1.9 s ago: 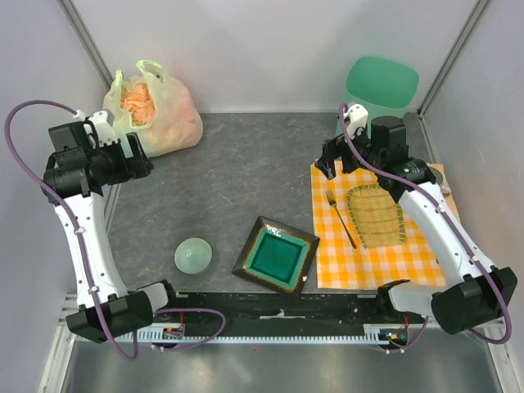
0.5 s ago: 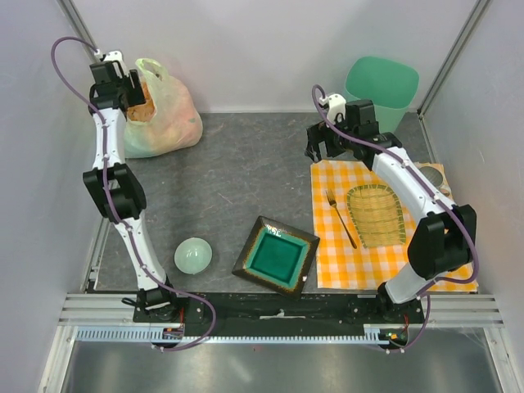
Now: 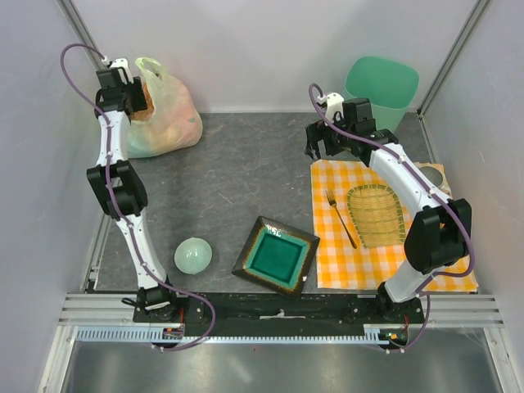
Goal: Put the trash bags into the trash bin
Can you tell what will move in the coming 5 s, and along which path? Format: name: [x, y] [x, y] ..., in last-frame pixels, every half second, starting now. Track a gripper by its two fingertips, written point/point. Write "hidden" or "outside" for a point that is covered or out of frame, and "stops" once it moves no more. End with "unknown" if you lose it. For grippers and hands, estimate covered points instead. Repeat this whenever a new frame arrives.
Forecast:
orange plastic bag: [138, 103] [138, 100] [137, 96] [135, 82] [127, 62] [117, 41] [192, 54] [231, 98] [240, 123] [248, 124] [238, 139]
robot's left gripper: [128, 104]/[143, 102] [135, 96]/[135, 96] [123, 74]/[123, 74] [124, 60]/[124, 60] [105, 39]/[105, 39] [102, 14]/[102, 14] [162, 11]/[162, 11] [219, 75]/[219, 75] [235, 93]/[235, 93] [223, 93]/[223, 93] [172, 91]/[172, 91]
robot's right gripper: [307, 152]/[329, 141] [308, 152]/[331, 141] [308, 152]/[331, 141] [307, 152]/[329, 141] [306, 150]/[328, 138] [302, 149]/[323, 137] [287, 119]/[306, 104] [263, 141]/[277, 111] [257, 155]/[275, 124] [277, 140]/[277, 140] [287, 160]/[287, 160]

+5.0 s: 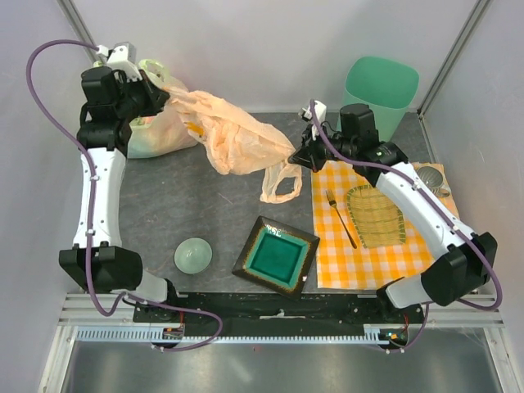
orange plastic bag: [237, 140] [239, 143] [241, 147] [234, 134] [223, 150] [251, 155] [257, 142] [253, 141] [250, 148] [258, 143] [257, 153]
robot's left gripper: [167, 93]/[167, 93] [166, 118]/[186, 120] [201, 142]/[212, 142] [186, 120]/[186, 120] [215, 122]/[215, 122] [234, 130]/[234, 130] [194, 109]/[205, 107] [196, 116]/[212, 111] [208, 135]/[208, 135] [191, 158]/[201, 151] [188, 125]/[203, 139]
robot's right gripper: [289, 160]/[289, 160] [277, 159]/[277, 159] [274, 157]/[274, 157] [291, 153]/[291, 153] [279, 135]/[295, 116] [234, 152]/[247, 126] [256, 131]/[256, 131] [259, 131]/[259, 131] [256, 131]/[256, 131] [275, 117]/[275, 117] [274, 133]/[274, 133]

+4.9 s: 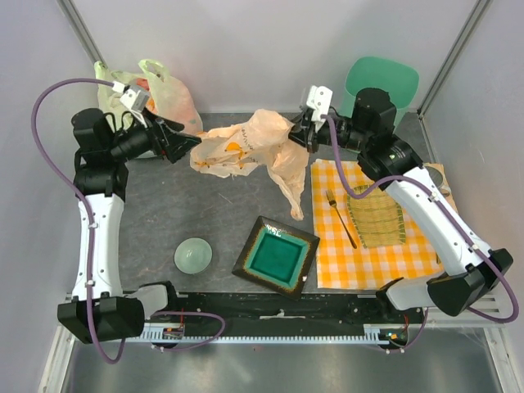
orange plastic bag: [258, 151] [251, 167] [251, 158] [260, 121] [261, 104] [270, 106] [274, 112] [258, 124] [259, 115] [263, 104] [265, 99]
robot's left gripper: [185, 126]/[200, 138] [218, 141]/[228, 154] [205, 151]/[205, 151] [159, 110]/[179, 108] [225, 137]/[242, 147] [216, 148]/[216, 148] [188, 149]/[199, 151] [223, 109]/[241, 115] [208, 131]/[208, 131] [213, 143]/[224, 144] [223, 154]/[225, 154]
robot's right gripper: [275, 130]/[275, 130] [268, 148]/[268, 148] [276, 148]/[276, 148] [284, 97]/[284, 97] [292, 84]/[292, 84] [296, 87]/[296, 87] [307, 86]/[307, 86] [283, 99]/[283, 99] [287, 101]/[287, 101] [304, 75]/[304, 75] [303, 74]/[303, 74]

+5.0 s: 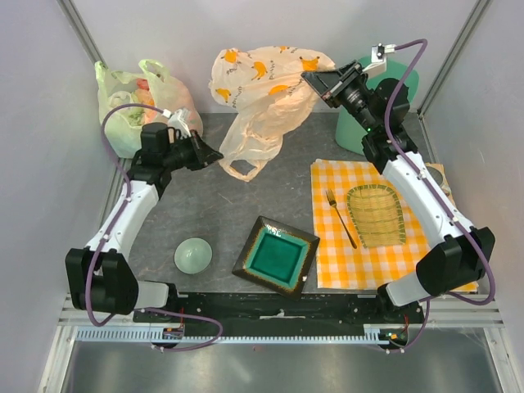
orange plastic bag: [265, 99] [275, 98] [272, 103] [265, 112] [258, 126] [258, 153] [262, 161] [260, 149] [260, 149] [260, 141] [271, 156]
robot's left gripper: [220, 154]/[220, 154] [204, 154]/[215, 152] [237, 160]/[241, 160] [198, 132]/[215, 144] [244, 113]/[259, 136] [293, 138]/[293, 138] [246, 94]/[246, 94] [247, 93]/[247, 93] [249, 99]/[249, 99] [252, 96]/[253, 95] [181, 107]/[197, 98]
robot's right gripper: [306, 73]/[306, 73] [316, 74]/[316, 74] [310, 77]/[310, 77] [313, 85]/[313, 85] [292, 96]/[292, 96] [280, 104]/[280, 104] [291, 105]/[308, 104] [304, 186]/[315, 152] [280, 223]/[272, 198] [248, 180]/[248, 180] [283, 89]/[283, 89]

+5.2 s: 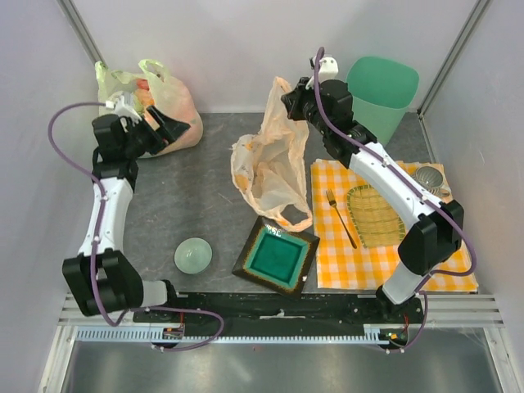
orange plastic bag: [274, 162] [293, 141] [283, 115] [286, 122] [280, 135] [269, 133] [265, 118] [259, 88] [253, 90] [246, 51] [249, 71]
robot's left gripper: [174, 135]/[189, 125] [203, 174]/[214, 166] [223, 174]/[234, 171] [208, 159]/[217, 152] [197, 152]/[206, 143] [208, 169]/[214, 156] [217, 141]/[217, 141] [217, 45]/[217, 45] [235, 203]/[235, 203] [205, 50]/[205, 50] [235, 178]/[235, 178]
robot's right gripper: [284, 97]/[284, 97] [291, 71]/[291, 71] [293, 46]/[293, 46] [281, 59]/[281, 59] [273, 72]/[273, 72] [273, 81]/[273, 81] [308, 88]/[308, 88] [309, 25]/[309, 25] [298, 185]/[298, 185] [316, 42]/[316, 42] [290, 177]/[290, 177]

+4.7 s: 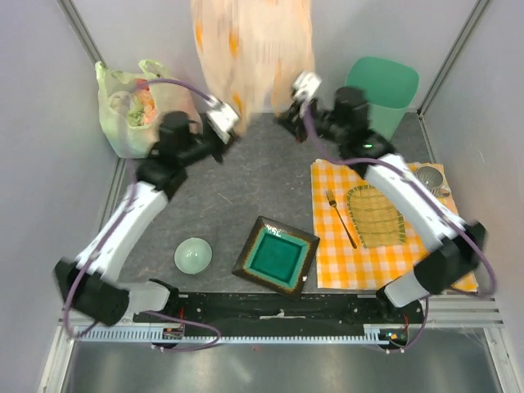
orange plastic bag: [253, 51] [245, 88] [247, 137] [246, 141] [231, 156] [232, 155] [223, 132] [194, 114] [162, 99] [156, 89] [176, 80]
green trash bin: [376, 105] [376, 105] [376, 105] [376, 105] [376, 105] [374, 105] [354, 102] [318, 122] [280, 148] [251, 163] [251, 163]
robot's left gripper: [242, 138]/[242, 138] [190, 60]/[190, 60] [234, 190]/[234, 190] [212, 113]/[212, 113] [213, 112]/[213, 112] [211, 111]/[211, 111] [192, 78]/[192, 78] [101, 0]/[101, 0] outside [115, 11]/[115, 11] [132, 4]/[132, 4]
robot's right gripper: [275, 123]/[275, 123] [309, 48]/[309, 48] [282, 193]/[282, 193] [290, 112]/[308, 88] [357, 103]/[379, 82] [364, 123]/[370, 112] [347, 120]/[347, 120] [305, 127]/[305, 127] [275, 182]/[275, 182] [263, 187]/[262, 157] [291, 90]/[317, 71]

